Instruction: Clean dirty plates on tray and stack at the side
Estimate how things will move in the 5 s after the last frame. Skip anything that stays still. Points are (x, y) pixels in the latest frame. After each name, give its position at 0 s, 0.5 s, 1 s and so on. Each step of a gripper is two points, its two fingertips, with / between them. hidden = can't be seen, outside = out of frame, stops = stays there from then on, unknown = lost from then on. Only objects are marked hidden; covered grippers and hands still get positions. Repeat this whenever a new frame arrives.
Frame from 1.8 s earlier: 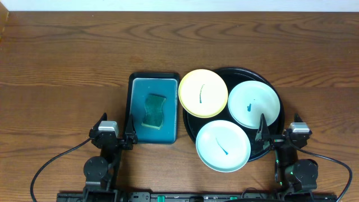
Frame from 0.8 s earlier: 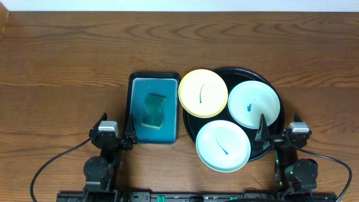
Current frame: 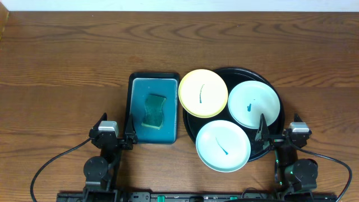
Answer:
robot's left gripper: (105, 115)/(129, 116) (105, 115)/(129, 116) (105, 115)/(129, 116) (108, 122)/(130, 120) (106, 115)/(129, 112) (105, 111)/(132, 107) (107, 99)/(136, 95) (133, 97)/(154, 97) (146, 108)/(160, 108) (151, 110)/(153, 110) (144, 107)/(160, 107)
robot's right gripper: (263, 115)/(294, 115) (263, 115)/(294, 115) (263, 115)/(294, 115) (259, 116)/(289, 115) (257, 113)/(287, 112) (250, 108)/(278, 107) (245, 110)/(272, 108) (244, 111)/(270, 109) stops

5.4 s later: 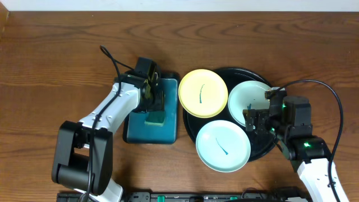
green and yellow sponge: (155, 109) (155, 109) (155, 109) (155, 106) (154, 102) (153, 98) (151, 95) (150, 94) (149, 93) (150, 93) (154, 93)
robot's left gripper: (145, 106)/(160, 106) (149, 109)/(157, 108) (153, 110)/(155, 110) (153, 110)/(155, 110) (152, 112)/(153, 112) (149, 97)/(150, 97) (148, 95)/(149, 95) (149, 95)/(151, 95) (143, 92)/(144, 91) (146, 95)/(147, 94) (152, 91)/(152, 91)

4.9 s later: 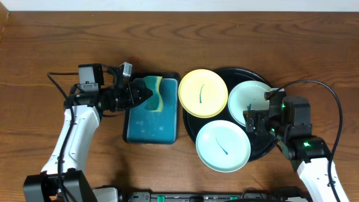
green and yellow sponge: (153, 94) (158, 91) (159, 89) (153, 88) (149, 87) (150, 88) (150, 89) (149, 89) (146, 90) (147, 91) (154, 98)
robot's left gripper: (150, 93)/(151, 93) (153, 90)/(154, 90) (156, 88)/(157, 88) (145, 87)/(146, 87) (146, 87)/(146, 87) (146, 87)/(147, 87) (146, 89)/(146, 89) (144, 89)/(145, 89) (142, 89)/(143, 89) (142, 89)/(142, 89) (150, 98)/(151, 98)

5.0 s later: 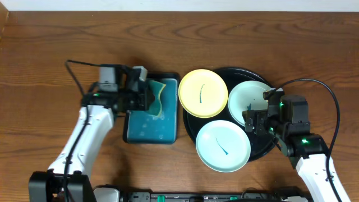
green and yellow sponge: (154, 98) (154, 109) (156, 109) (164, 108) (193, 111) (220, 133) (218, 135) (213, 133) (213, 131) (216, 131) (209, 131)
light blue plate: (223, 146) (223, 146) (223, 146) (223, 146) (223, 145) (221, 139) (219, 136) stops
yellow plate: (203, 93) (203, 93) (203, 93) (203, 93) (203, 93) (203, 91) (204, 87) stops
robot's left gripper: (150, 98)/(151, 98) (149, 106)/(150, 106) (151, 109)/(153, 109) (159, 104)/(160, 104) (192, 109)/(194, 109) (226, 136)/(228, 137) (221, 140)/(223, 140) (209, 131)/(210, 131) (208, 122)/(209, 122) (220, 135)/(221, 135) (203, 129)/(204, 129)
robot's right gripper: (244, 113)/(268, 111) (244, 113)/(268, 112) (245, 123)/(267, 122) (246, 136)/(260, 137) (244, 138)/(250, 138) (243, 135)/(243, 135) stops

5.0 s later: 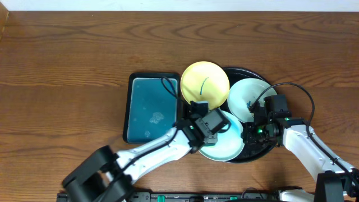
green and yellow sponge: (209, 131) (190, 123) (165, 115) (159, 115) stops
light blue plate: (219, 135) (219, 136) (217, 136) (219, 133) (232, 118) (235, 117) (229, 114) (221, 110) (228, 105) (238, 99) (263, 88)
robot's left gripper: (203, 129)/(204, 129) (188, 118)/(190, 119) (152, 109)/(153, 109) (151, 113)/(152, 112) (152, 112)/(154, 112) (152, 112)/(154, 113) (152, 113)/(154, 113) (152, 113)/(154, 113) (152, 113)/(154, 113) (148, 112)/(158, 113) (147, 114)/(158, 114)
robot's right gripper: (243, 135)/(243, 135) (241, 135)/(246, 136) (240, 136)/(240, 136) (243, 129)/(243, 129) (258, 115)/(258, 115) (261, 112)/(261, 112) (248, 107)/(248, 107) (241, 102)/(241, 102) (242, 98)/(242, 98) (260, 99)/(260, 99) (289, 95)/(289, 95)

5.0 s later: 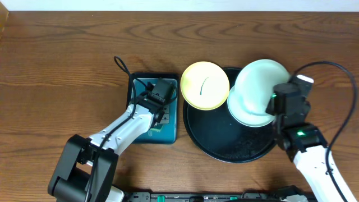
light blue plate: (263, 88) (286, 86) (296, 94) (306, 103) (311, 108) stops
light blue plate: (253, 103) (253, 103) (253, 103) (253, 103) (253, 103) (253, 103) (253, 103) (253, 103) (253, 103) (245, 105) (241, 112)
robot's left gripper: (147, 114)/(158, 114) (154, 115)/(156, 115) (148, 114)/(156, 114) (147, 116)/(159, 115) (153, 117)/(154, 117) stops
robot's right gripper: (289, 95)/(289, 95) (312, 99)/(312, 99) (341, 112)/(341, 112) (335, 125)/(335, 125) (323, 116)/(328, 124) (279, 112)/(286, 117) (262, 120)/(271, 125) (260, 119)/(268, 124) (258, 120)/(266, 125) (261, 122)/(261, 122) (257, 133)/(257, 133)

